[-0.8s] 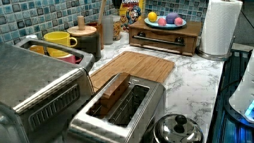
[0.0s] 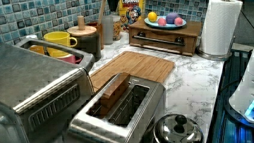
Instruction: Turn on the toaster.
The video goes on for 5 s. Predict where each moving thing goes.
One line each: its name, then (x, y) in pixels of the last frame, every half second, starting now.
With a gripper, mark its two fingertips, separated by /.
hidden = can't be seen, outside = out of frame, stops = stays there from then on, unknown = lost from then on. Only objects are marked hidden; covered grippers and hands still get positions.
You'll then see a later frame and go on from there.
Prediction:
brown bread slice: (115, 94) (115, 94) (115, 94) (115, 94) (115, 94) (115, 94) (115, 95) (114, 98) (114, 103) (112, 105) (112, 105)
black robot gripper: (113, 12)/(115, 11) (117, 25)/(119, 24) (121, 38)/(123, 37) (130, 51)/(131, 50) (141, 64)/(143, 63) (144, 73)/(145, 71) (146, 83)/(148, 82) (146, 88)/(147, 87) (146, 95)/(147, 94) (143, 99)/(144, 98) (141, 100)/(142, 98)

